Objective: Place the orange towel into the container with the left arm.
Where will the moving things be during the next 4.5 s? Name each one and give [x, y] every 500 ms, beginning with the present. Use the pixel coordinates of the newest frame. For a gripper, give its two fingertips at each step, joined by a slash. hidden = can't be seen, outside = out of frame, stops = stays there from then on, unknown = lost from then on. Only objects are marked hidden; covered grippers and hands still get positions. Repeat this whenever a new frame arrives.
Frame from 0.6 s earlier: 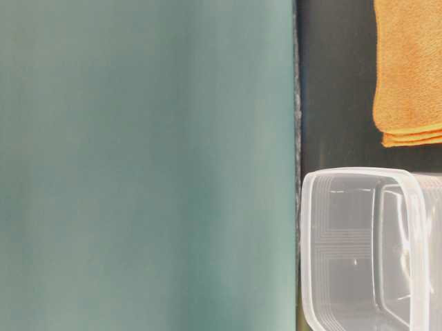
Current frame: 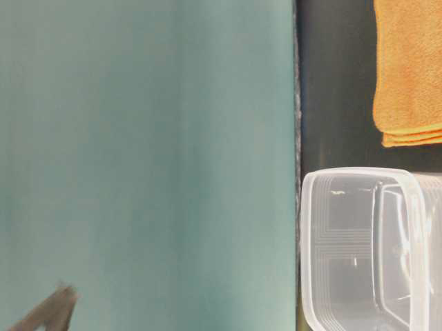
orange towel: [410, 72] [410, 72] [410, 72] [410, 72] [410, 72] [412, 77] [165, 107] [246, 164] [327, 220] [375, 253]
black robot gripper: [74, 293]/[64, 286] [194, 205]/[181, 200] [313, 118]/[299, 113] [432, 30]/[417, 28] [441, 33]/[434, 28] [433, 46]/[427, 44] [142, 106]/[137, 103] [207, 172]/[193, 160] [271, 238]/[248, 218] [309, 277]/[282, 252]

